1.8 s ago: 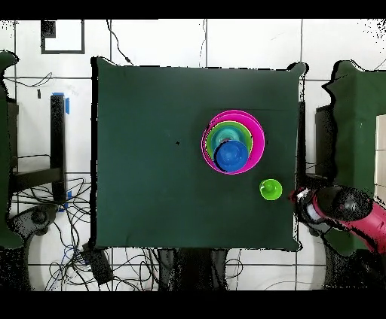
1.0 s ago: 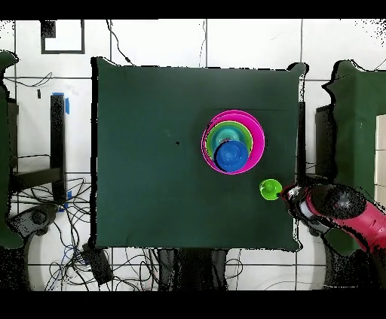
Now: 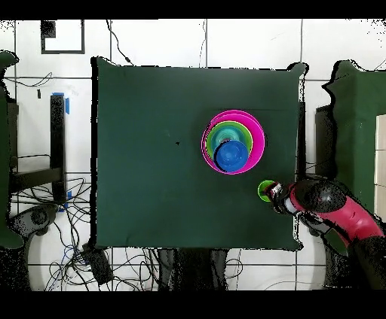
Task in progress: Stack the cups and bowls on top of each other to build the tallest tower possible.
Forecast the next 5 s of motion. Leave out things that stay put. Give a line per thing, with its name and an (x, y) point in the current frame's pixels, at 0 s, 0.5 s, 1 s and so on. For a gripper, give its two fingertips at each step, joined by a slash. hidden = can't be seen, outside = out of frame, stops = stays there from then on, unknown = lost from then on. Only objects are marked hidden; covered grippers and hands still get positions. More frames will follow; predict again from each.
lime green cup: (268, 191) (264, 191) (261, 192) (263, 190) (266, 189) (270, 187) (275, 186) (281, 191) (288, 200) (289, 202) (280, 189)
gripper: (264, 196)/(270, 205) (258, 198)/(263, 208) (265, 199)/(266, 201) (268, 198)/(269, 198) (271, 197)/(271, 197) (277, 196)/(277, 196) (280, 193)/(280, 193) (288, 198)/(288, 198) (297, 210)/(297, 210) (300, 214)/(300, 214) (289, 200)/(289, 200)

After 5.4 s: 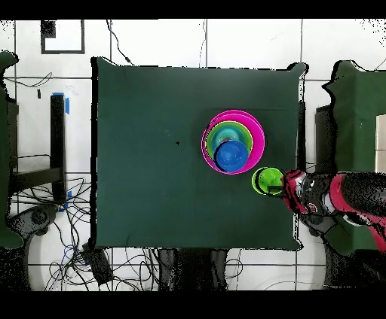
lime green cup: (268, 181) (249, 179) (235, 173) (228, 169) (233, 165) (244, 167) (246, 166) (247, 165) (248, 162) (249, 159) (247, 159)
gripper: (275, 191)/(275, 191) (255, 189)/(255, 189) (239, 184)/(239, 184) (230, 178)/(230, 178) (234, 174)/(234, 174) (246, 176)/(246, 176) (250, 175)/(250, 175) (249, 174)/(249, 174) (250, 171)/(250, 171) (251, 168)/(251, 168) (250, 168)/(250, 168)

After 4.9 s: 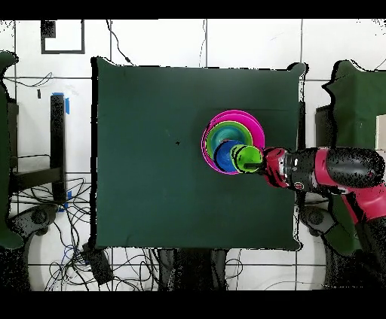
lime green cup: (247, 159) (244, 160) (240, 161) (239, 161) (241, 158) (232, 166) (225, 171) stops
blue bowl: (232, 156) (232, 156) (232, 156) (232, 156) (232, 156) (230, 159) (225, 165) stops
gripper: (250, 168)/(250, 168) (245, 168)/(245, 168) (242, 170)/(242, 170) (242, 169)/(242, 169) (244, 166)/(244, 166) (243, 158)/(247, 167) (243, 154)/(248, 164) (243, 154)/(248, 164) (245, 154)/(250, 164) (261, 160)/(267, 170) (279, 179)/(287, 190)

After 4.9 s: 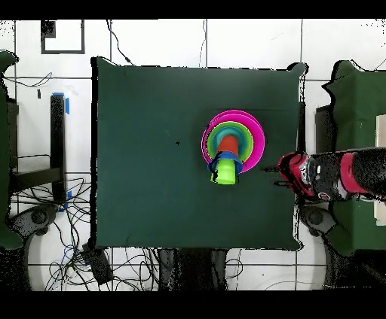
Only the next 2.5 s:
gripper: (270, 170)/(277, 180) (289, 185)/(299, 196) (316, 181)/(328, 194) (310, 177)/(326, 191) (280, 174)/(297, 189) (277, 176)/(295, 190)

